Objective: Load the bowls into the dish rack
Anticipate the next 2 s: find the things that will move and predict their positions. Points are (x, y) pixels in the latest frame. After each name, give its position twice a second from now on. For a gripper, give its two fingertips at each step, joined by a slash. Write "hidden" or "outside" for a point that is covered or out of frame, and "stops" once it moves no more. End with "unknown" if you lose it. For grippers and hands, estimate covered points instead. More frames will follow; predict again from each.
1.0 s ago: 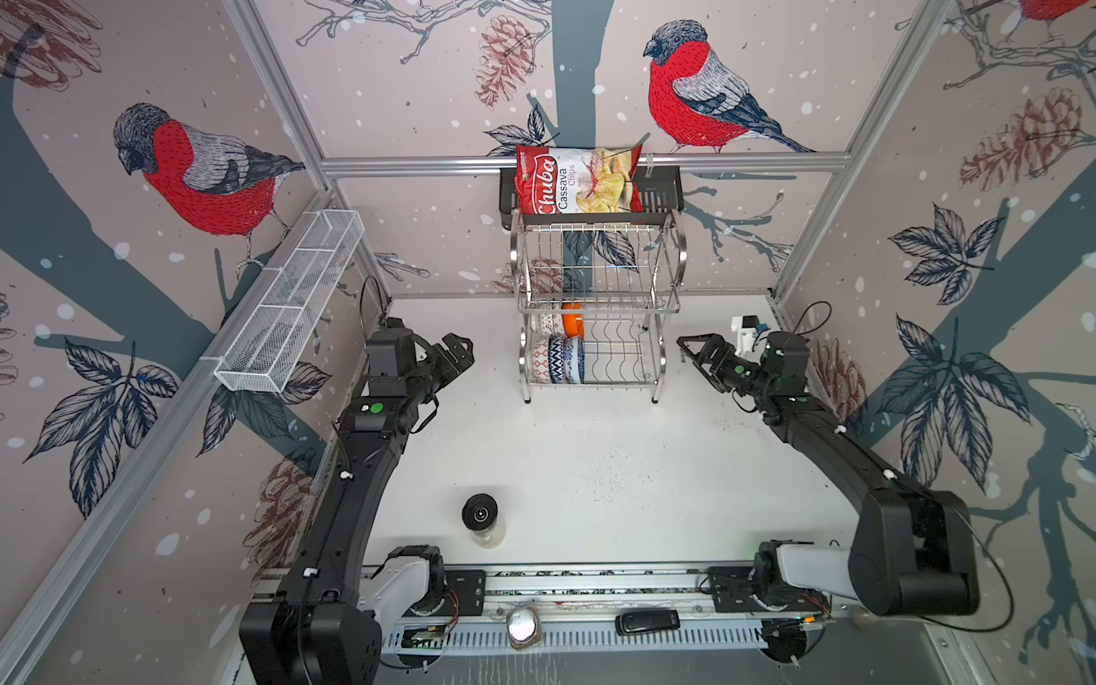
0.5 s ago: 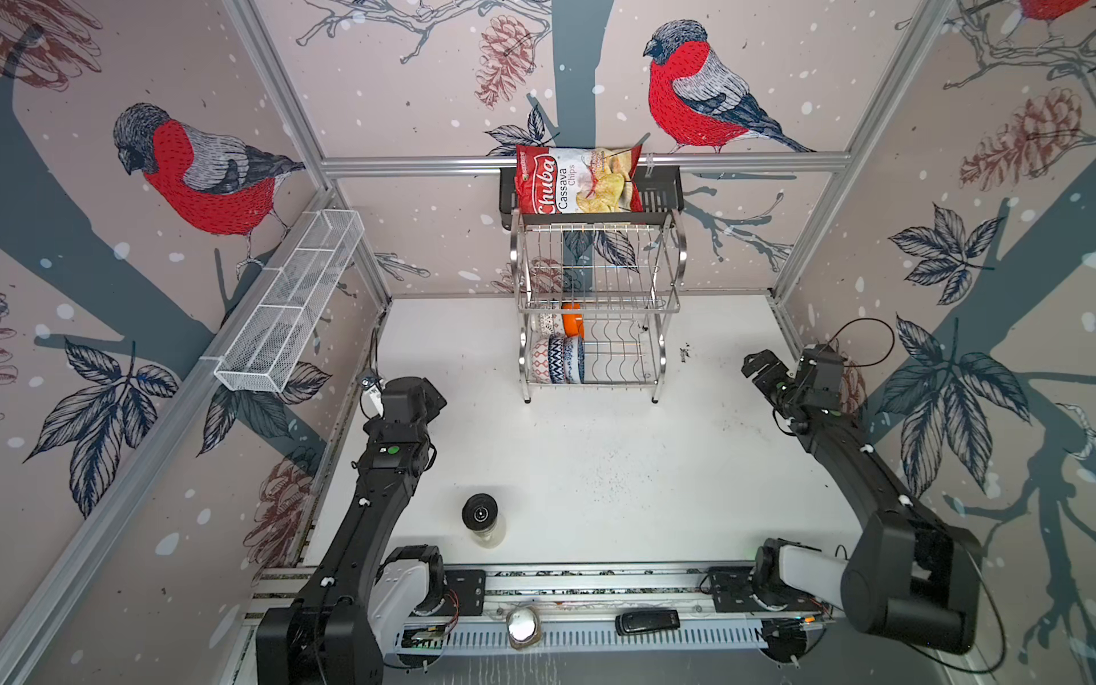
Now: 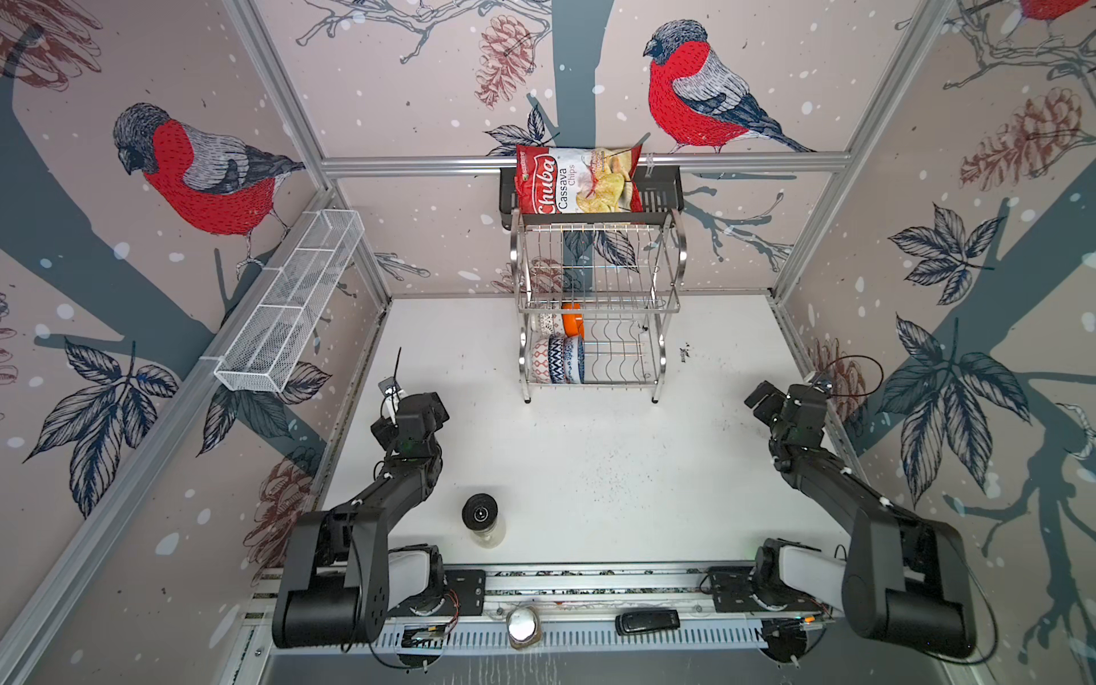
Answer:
robot's left gripper: (384, 418)/(424, 397) (389, 407)/(428, 387) (407, 405)/(450, 396) (425, 382)/(467, 381) (426, 382)/(469, 381)
robot's right gripper: (761, 386)/(797, 412) (757, 384)/(796, 407) (754, 384)/(795, 405) (738, 389)/(780, 404) (738, 377)/(780, 391)

